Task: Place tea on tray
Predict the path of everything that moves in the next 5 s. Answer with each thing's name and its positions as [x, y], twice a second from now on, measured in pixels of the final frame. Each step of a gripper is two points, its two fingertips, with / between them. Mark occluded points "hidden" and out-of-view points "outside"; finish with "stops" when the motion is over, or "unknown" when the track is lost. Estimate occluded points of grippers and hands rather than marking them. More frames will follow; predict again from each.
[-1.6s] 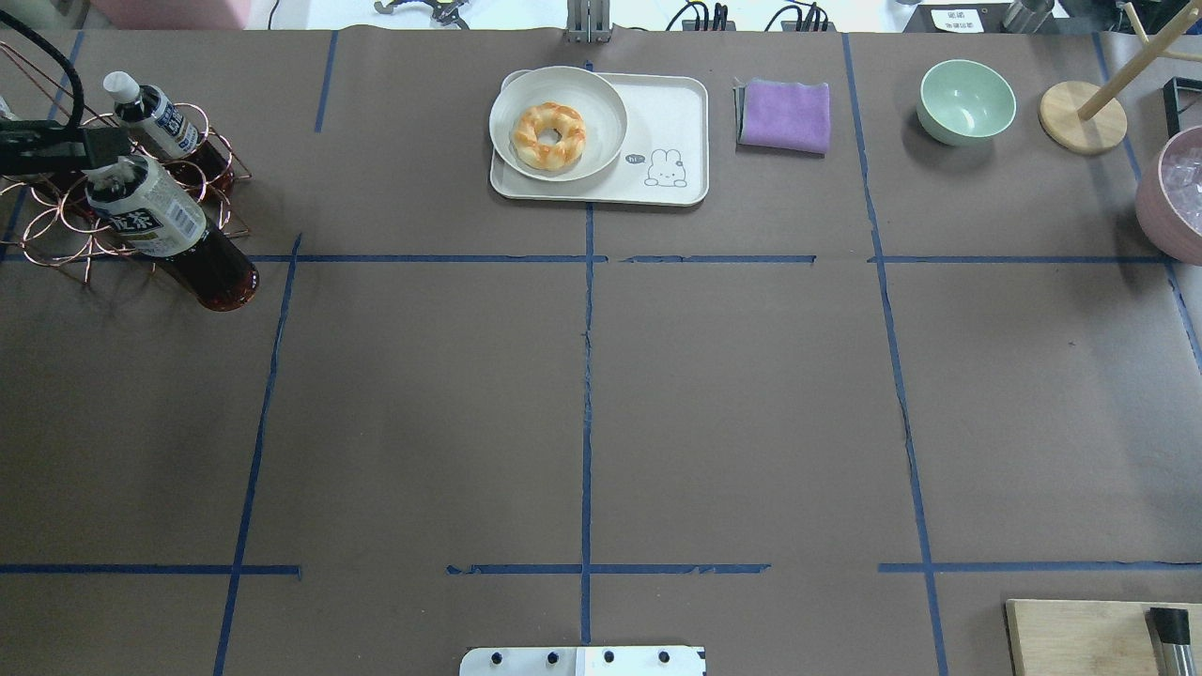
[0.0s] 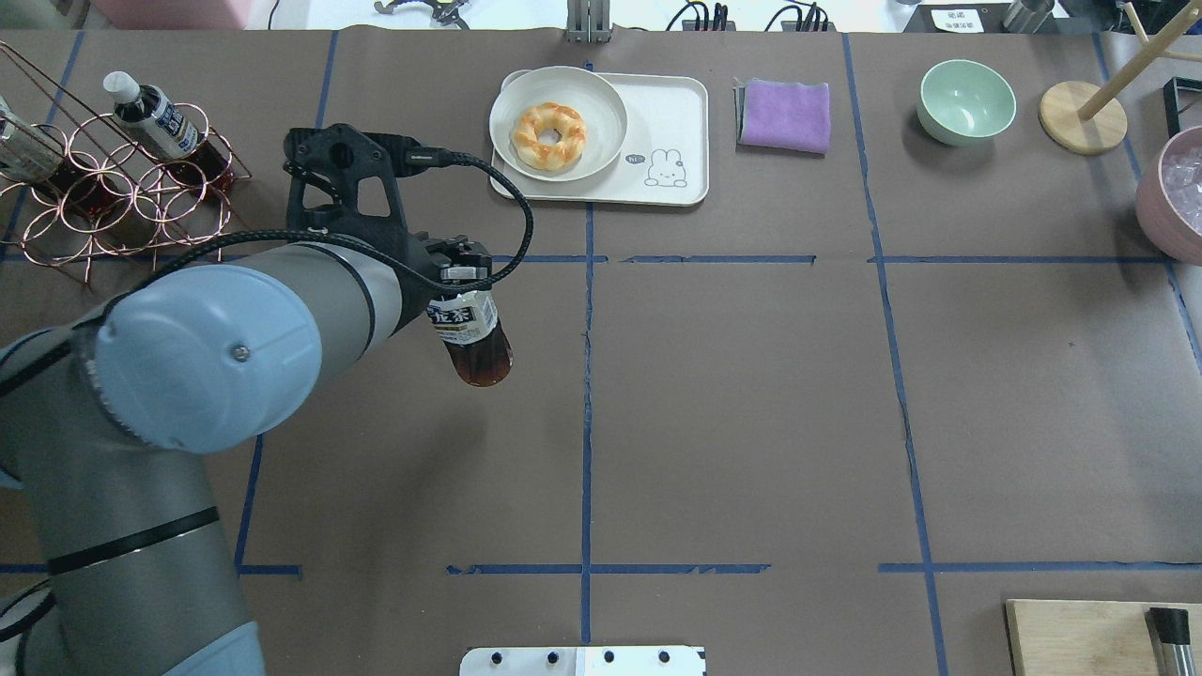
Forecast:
dark tea bottle with white cap: [470, 325] [513, 322] [556, 319] [584, 320] [591, 324] stops
robot's left gripper: [434, 247]/[466, 249] [517, 259]/[547, 262] [553, 245]/[582, 247] [558, 246]/[587, 248] [560, 253]/[600, 254] [541, 256]/[626, 256] [519, 230]/[607, 229] [383, 226]/[468, 231] [203, 282]/[290, 294] [9, 304]/[98, 324] outside
robot's right gripper: outside outside outside outside outside outside outside outside [1134, 165]/outside [902, 177]/[984, 191] [727, 240]/[817, 253]

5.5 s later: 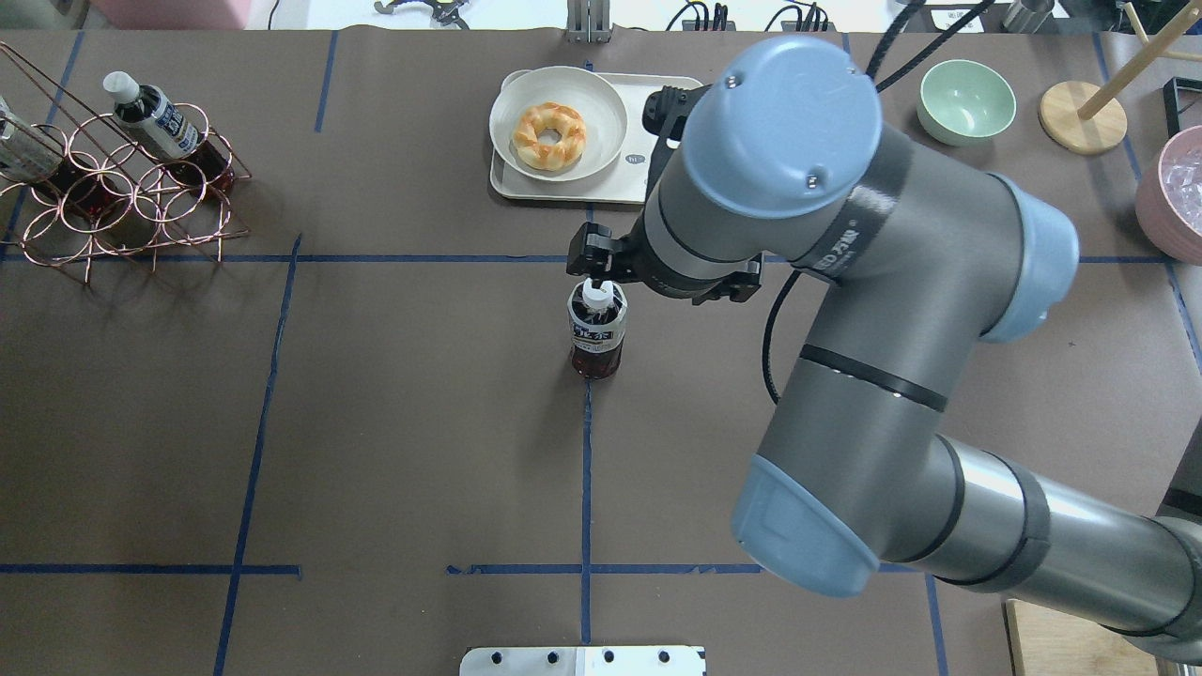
dark tea bottle with white cap: [597, 329] [597, 329] [597, 329] [597, 329] [597, 329] [609, 296] [624, 252] [642, 200] [673, 113] [683, 89] [682, 90]
robot's right gripper: [605, 279]/[696, 294] [553, 280]/[638, 293] [556, 286]/[633, 296] [567, 293]/[631, 300] [574, 295]/[626, 301] [580, 295]/[621, 299] [593, 261]/[623, 265] [647, 147]/[679, 150] [671, 67]/[700, 69] [680, 37]/[708, 38] [683, 46]/[709, 48]

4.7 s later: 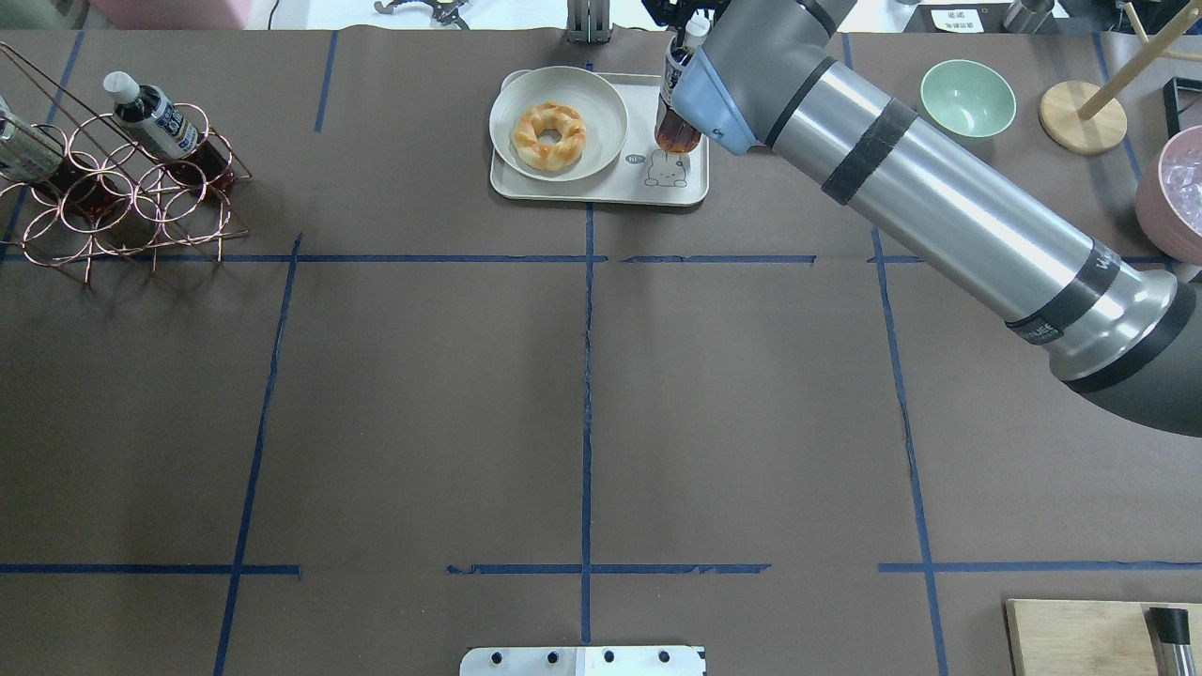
robot's right gripper: [682, 41]/[709, 42] [683, 48]/[709, 50] [678, 48]/[705, 49] [677, 47]/[706, 47] [653, 34]/[728, 34] [731, 78]/[812, 82] [894, 179]/[982, 167] [1122, 227]/outside outside outside outside

